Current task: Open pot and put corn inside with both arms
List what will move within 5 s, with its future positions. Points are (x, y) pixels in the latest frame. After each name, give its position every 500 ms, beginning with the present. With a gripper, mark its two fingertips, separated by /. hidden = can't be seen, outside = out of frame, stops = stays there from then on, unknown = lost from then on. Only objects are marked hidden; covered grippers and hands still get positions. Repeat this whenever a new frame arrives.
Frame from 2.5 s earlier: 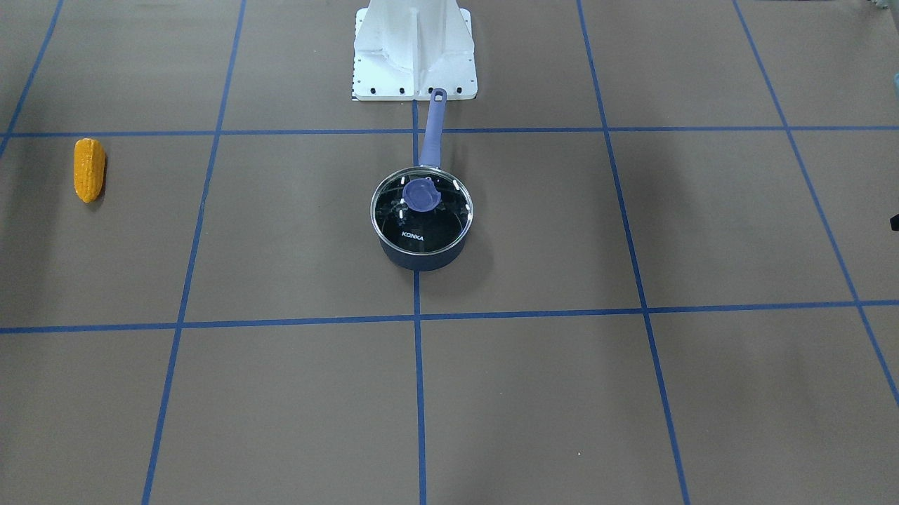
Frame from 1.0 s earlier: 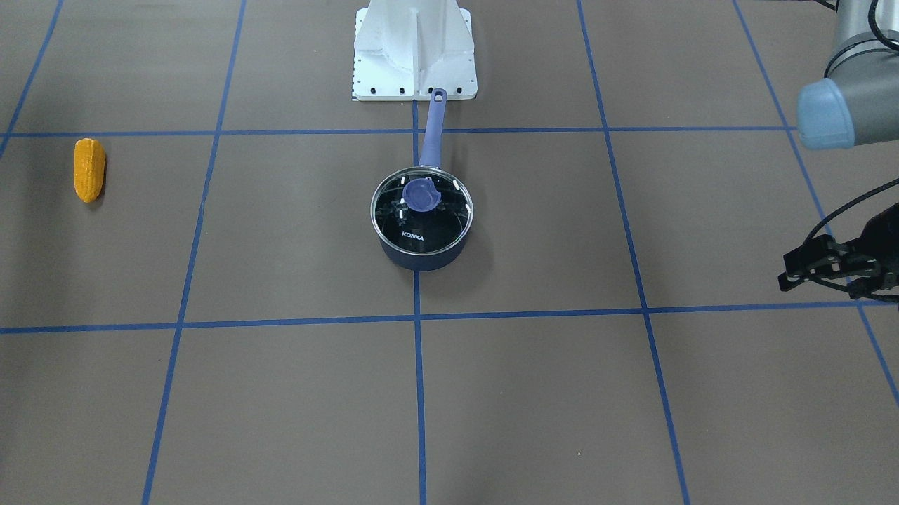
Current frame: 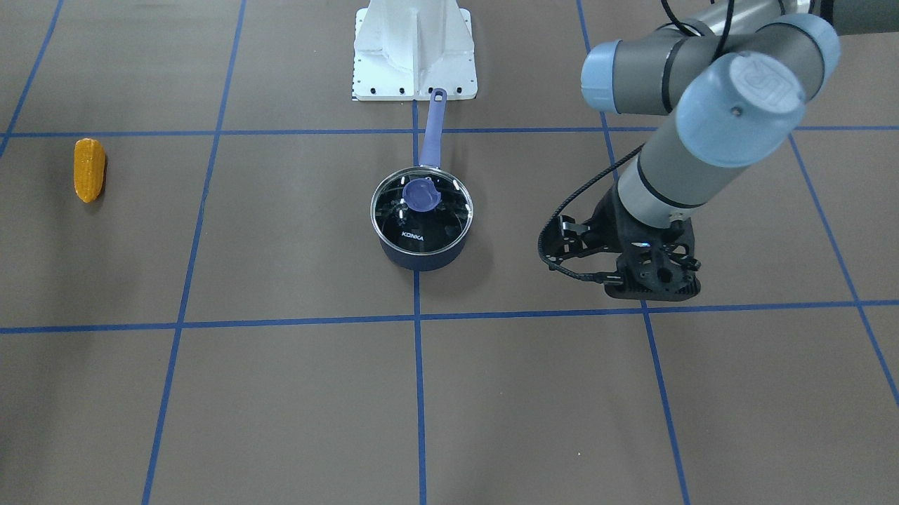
robot's left gripper: (617, 270)/(554, 266) (544, 246)/(483, 239) (496, 228)/(437, 221) (480, 221)/(422, 213) (472, 214)/(415, 205) (472, 214)/(416, 204) (473, 214)/(417, 204) (474, 214)/(418, 204) (476, 213)/(421, 203) stops
robot's right gripper: outside (4, 195)/outside (46, 184)/outside (80, 165)/(23, 179) (92, 156)/(37, 172) (102, 151)/(51, 167) (110, 162)/(63, 180) (114, 163)/(73, 179) (122, 155)/(87, 170) (118, 157)/(100, 165) (118, 157)/(100, 165)

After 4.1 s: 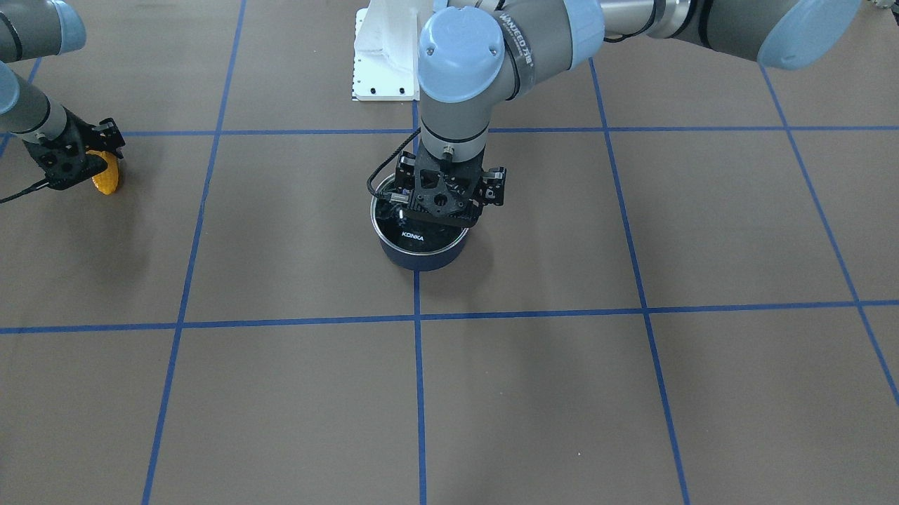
yellow corn cob: (103, 167) (104, 165) (107, 164) (126, 176) (145, 189) (152, 190) (158, 190) (163, 189) (219, 185) (283, 179) (334, 182)
glass lid with blue knob: (421, 209) (421, 209) (421, 209) (421, 209) (421, 209) (422, 209) (423, 210) (424, 210) (463, 226) (508, 245) (557, 259)
robot's left gripper: (478, 213)/(422, 203) (480, 212)/(424, 202) (481, 211)/(426, 202) (464, 198)/(411, 188) (452, 194)/(401, 182) (448, 204)/(398, 192) (443, 206)/(403, 196) (443, 208)/(407, 199) (454, 214)/(416, 204) (511, 232)/(472, 220) (591, 258)/(551, 243)
robot's right gripper: (122, 155)/(92, 168) (118, 157)/(100, 165) (118, 158)/(101, 166) (138, 173)/(120, 182) (163, 181)/(143, 190) (167, 180)/(148, 189) (169, 180)/(149, 189) (179, 180)/(159, 190) (227, 174)/(207, 184) (298, 161)/(279, 172) (356, 168)/(338, 180)

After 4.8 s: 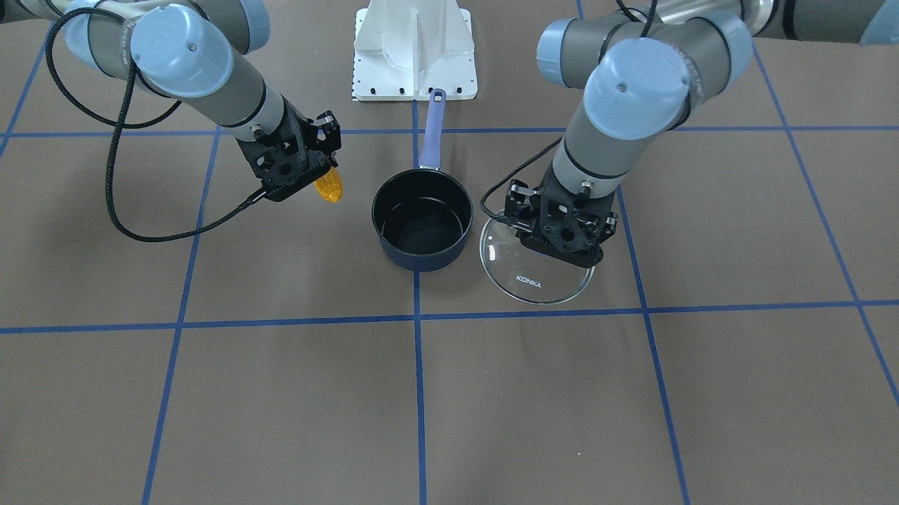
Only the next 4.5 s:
yellow corn cob: (323, 175) (352, 193) (382, 211) (411, 228) stops
glass lid with blue knob: (537, 257) (591, 262) (646, 268) (701, 273) stops
robot's left gripper: (561, 249)/(522, 235) (633, 269)/(593, 253) (685, 275)/(645, 258) (730, 271)/(692, 255) (744, 260)/(708, 244) (747, 257)/(711, 242) (745, 257)/(709, 242) (769, 255)/(720, 235) (881, 256)/(824, 238) outside/(891, 226)
robot's right gripper: (335, 166)/(317, 178) (387, 167)/(370, 180) (426, 167)/(408, 181) (447, 157)/(406, 187) (431, 175)/(384, 207) (387, 208)/(335, 236) (357, 216)/(305, 243) (298, 241)/(241, 263) (119, 270)/(54, 292) outside

